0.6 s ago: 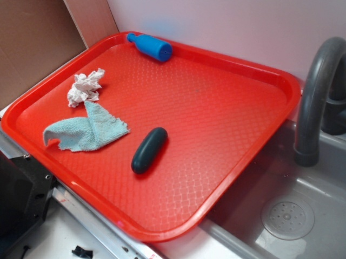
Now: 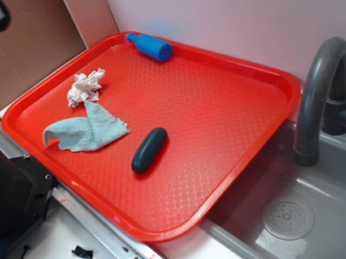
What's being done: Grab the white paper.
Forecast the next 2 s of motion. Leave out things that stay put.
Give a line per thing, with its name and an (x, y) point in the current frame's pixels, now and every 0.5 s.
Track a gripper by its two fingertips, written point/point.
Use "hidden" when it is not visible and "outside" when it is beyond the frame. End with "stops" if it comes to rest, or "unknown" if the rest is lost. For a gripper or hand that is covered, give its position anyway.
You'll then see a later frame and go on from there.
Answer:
robot's right gripper: outside/(4, 19) (19, 47)/(58, 35) (50, 74)/(85, 62) (70, 92)/(103, 84) (80, 96)/(102, 91)

